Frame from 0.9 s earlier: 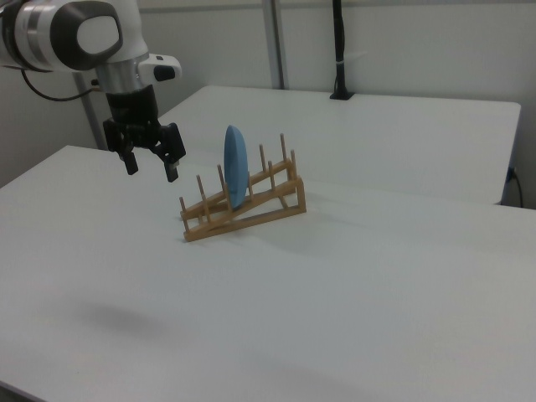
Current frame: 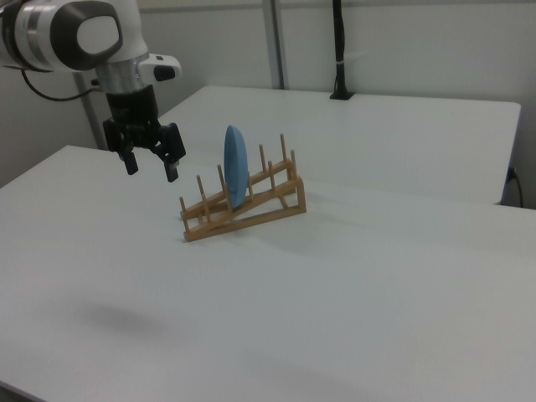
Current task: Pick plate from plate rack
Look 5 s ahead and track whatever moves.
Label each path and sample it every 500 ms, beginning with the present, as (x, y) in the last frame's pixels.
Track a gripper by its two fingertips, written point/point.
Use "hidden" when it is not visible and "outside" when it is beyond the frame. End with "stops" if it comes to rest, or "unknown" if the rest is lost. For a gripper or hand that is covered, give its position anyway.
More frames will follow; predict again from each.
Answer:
blue plate: (236, 167) (236, 167) (236, 167) (236, 167) (236, 167) (237, 167) (237, 167) (238, 167) (238, 167) (238, 160) (238, 145)
gripper: (173, 179)/(137, 173) (173, 180)/(137, 173) (185, 173)/(149, 167) (226, 143)/(192, 145) (244, 144)/(221, 151) (241, 150)/(235, 152) (241, 146)/(239, 147) (247, 145)/(236, 151) (246, 147)/(239, 150) (247, 150)/(245, 151) (249, 131)/(247, 132)

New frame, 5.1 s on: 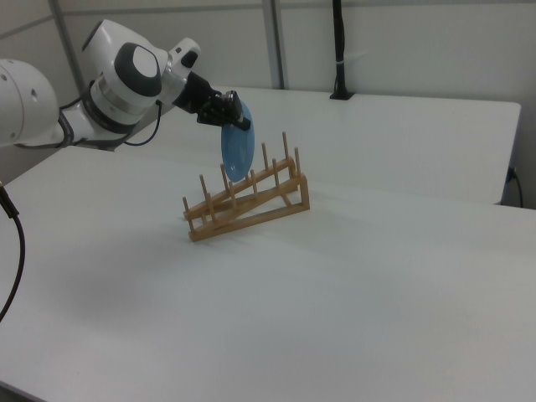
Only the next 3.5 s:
blue plate: (238, 141) (225, 138) (213, 135) (173, 181) (127, 244) (132, 266) (136, 287) (140, 304)
gripper: (249, 126)/(248, 127) (254, 114)/(253, 115) (240, 120)/(239, 120) (202, 172)/(200, 171) (175, 231)/(172, 231) (180, 276)/(177, 276) (198, 278)/(181, 280) (212, 232)/(171, 237)

